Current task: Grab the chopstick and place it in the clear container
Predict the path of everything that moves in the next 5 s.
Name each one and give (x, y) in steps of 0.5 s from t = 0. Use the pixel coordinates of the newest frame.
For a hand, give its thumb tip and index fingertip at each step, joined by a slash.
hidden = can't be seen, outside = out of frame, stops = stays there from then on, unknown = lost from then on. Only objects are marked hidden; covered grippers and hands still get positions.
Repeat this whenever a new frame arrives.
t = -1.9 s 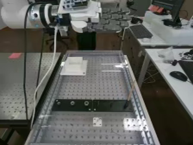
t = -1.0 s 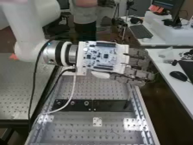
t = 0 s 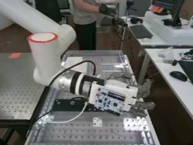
wooden chopstick: (131, 93) (131, 93) (131, 93) (130, 93) (130, 93) (130, 93) (132, 88) (135, 80) hidden hidden (111, 44)
five-fingered robot hand: (131, 76)/(149, 81) (128, 78)/(142, 82) (131, 79)/(143, 83) (131, 83)/(142, 85) (130, 85)/(137, 86) (129, 85)/(134, 85) (132, 81)/(136, 81) (134, 74)/(139, 74) (135, 48)/(141, 48) (120, 43)/(124, 43) (112, 43)/(116, 43)
gloved human hand: (113, 9)/(116, 13) (112, 11)/(115, 14) (113, 12)/(116, 15) (113, 12)/(116, 15) (113, 13)/(116, 15) (113, 12)/(116, 15) (115, 10)/(118, 13) (116, 5)/(119, 7) (115, 0)/(118, 2) (110, 2)/(113, 3) (108, 4)/(110, 6)

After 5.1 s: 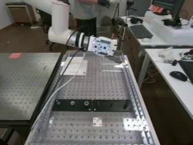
wooden chopstick: (111, 44) (111, 51) (111, 52) (111, 54) (111, 55) (112, 63) stops
five-fingered robot hand: (110, 43)/(114, 43) (111, 50)/(115, 50) (111, 50)/(115, 51) (111, 52)/(115, 53) (110, 53)/(116, 54) (109, 54)/(120, 55) (115, 41)/(129, 40) (121, 27)/(138, 26) (119, 20)/(138, 20) (112, 17)/(132, 20) (116, 19)/(137, 23)
gloved human hand: (107, 4)/(110, 6) (108, 6)/(110, 8) (108, 7)/(110, 9) (108, 7)/(110, 9) (107, 8)/(110, 11) (107, 8)/(111, 11) outside outside outside outside outside

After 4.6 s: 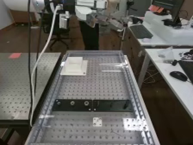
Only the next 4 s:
five-fingered robot hand: (110, 17)/(130, 20) (117, 20)/(139, 24) (124, 23)/(147, 28) (127, 24)/(151, 30) (128, 25)/(152, 30) (128, 23)/(153, 28) (127, 20)/(152, 24) (123, 16)/(149, 19) (121, 14)/(146, 16)

